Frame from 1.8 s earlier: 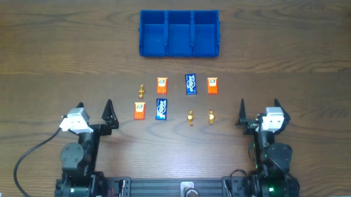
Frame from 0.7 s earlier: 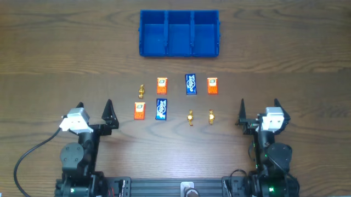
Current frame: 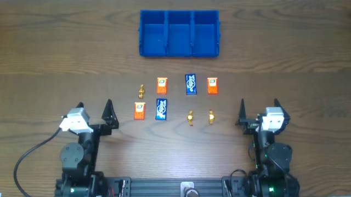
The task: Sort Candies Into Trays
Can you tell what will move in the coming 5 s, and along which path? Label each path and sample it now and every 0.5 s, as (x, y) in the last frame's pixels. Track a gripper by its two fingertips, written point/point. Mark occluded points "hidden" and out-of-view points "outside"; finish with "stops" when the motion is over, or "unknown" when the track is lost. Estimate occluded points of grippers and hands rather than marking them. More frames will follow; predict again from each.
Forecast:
orange Tic Tac box: (139, 111) (139, 111) (139, 111) (139, 111) (139, 111) (139, 111) (139, 111) (139, 111) (140, 111) (145, 79) (149, 48)
robot's left gripper: (82, 102)/(109, 100) (82, 102)/(109, 100) (84, 103)/(112, 102) (106, 107)/(134, 110) (124, 111)/(149, 112) (129, 107)/(152, 107) (129, 108)/(150, 108) (135, 108)/(147, 108) (138, 107)/(146, 107) (141, 48)/(151, 47) (146, 22)/(155, 21)

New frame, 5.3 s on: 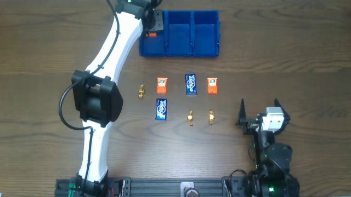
orange Tic Tac box: (152, 29) (153, 34) (153, 39) (154, 43) (154, 43) (154, 43) hidden (154, 43) stops
orange Tic Tac box: (162, 86) hidden hidden hidden hidden hidden hidden hidden hidden (152, 45) (152, 45)
robot's left gripper: (147, 24)/(155, 23) (143, 28)/(165, 27) (155, 73)/(176, 74) (154, 86)/(172, 87) (157, 87)/(169, 87) (160, 86)/(168, 86) (145, 27)/(155, 26) (146, 33)/(155, 33) (142, 32)/(162, 30) (188, 41)/(211, 43) (196, 80)/(215, 81)

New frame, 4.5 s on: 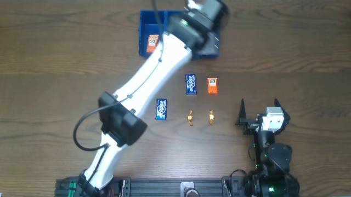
orange Tic Tac box: (212, 85) hidden hidden hidden hidden hidden hidden hidden (158, 43) stops
robot's left gripper: (188, 41)/(211, 43) (196, 80)/(215, 81) (204, 87)/(223, 89) (207, 89)/(218, 89) (209, 87)/(217, 87) (176, 32)/(186, 31) (148, 29)/(157, 28) (148, 37)/(158, 37) (139, 30)/(159, 28) (61, 42)/(93, 37) (64, 90)/(96, 88)

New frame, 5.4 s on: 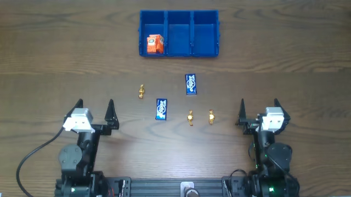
blue Eclipse gum pack: (161, 109) (161, 109) (161, 109) (161, 109) (161, 109) (161, 109) (161, 109) (161, 109) (161, 109) (162, 99) hidden
robot's right gripper: (243, 100)/(274, 99) (243, 100)/(274, 99) (243, 100)/(274, 99) (243, 99)/(274, 99) (233, 88)/(262, 85) (189, 77)/(213, 71) (149, 110)/(175, 104) (151, 115)/(175, 113) (157, 110)/(167, 110) (161, 107)/(168, 107) (172, 29)/(181, 30)

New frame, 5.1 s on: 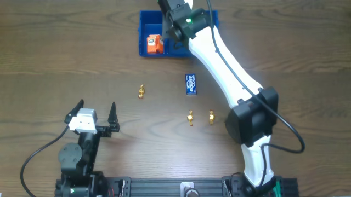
robot's right gripper: (172, 25)/(181, 26) (173, 34)/(181, 34) (171, 33)/(187, 34) (176, 48)/(197, 47) (182, 88)/(201, 87) (184, 89)/(199, 89) (187, 88)/(194, 88) (173, 37)/(182, 38) (178, 28)/(186, 29) (178, 30)/(186, 30) (169, 31)/(183, 32)

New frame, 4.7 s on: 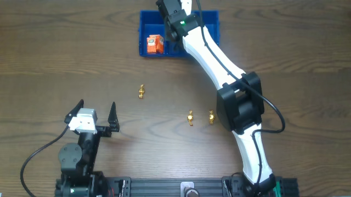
gold-wrapped candy: (141, 91) (141, 91) (141, 91) hidden hidden hidden hidden hidden hidden (207, 43) (204, 42)
robot's right gripper: (175, 30)/(186, 30) (169, 38)/(184, 37) (134, 66)/(151, 63) (131, 94)/(145, 92) (136, 92)/(148, 91) (140, 92)/(147, 92) (146, 92)/(150, 91) (190, 26)/(195, 26) (203, 29)/(207, 29) (198, 32)/(213, 34) (183, 70)/(202, 69)

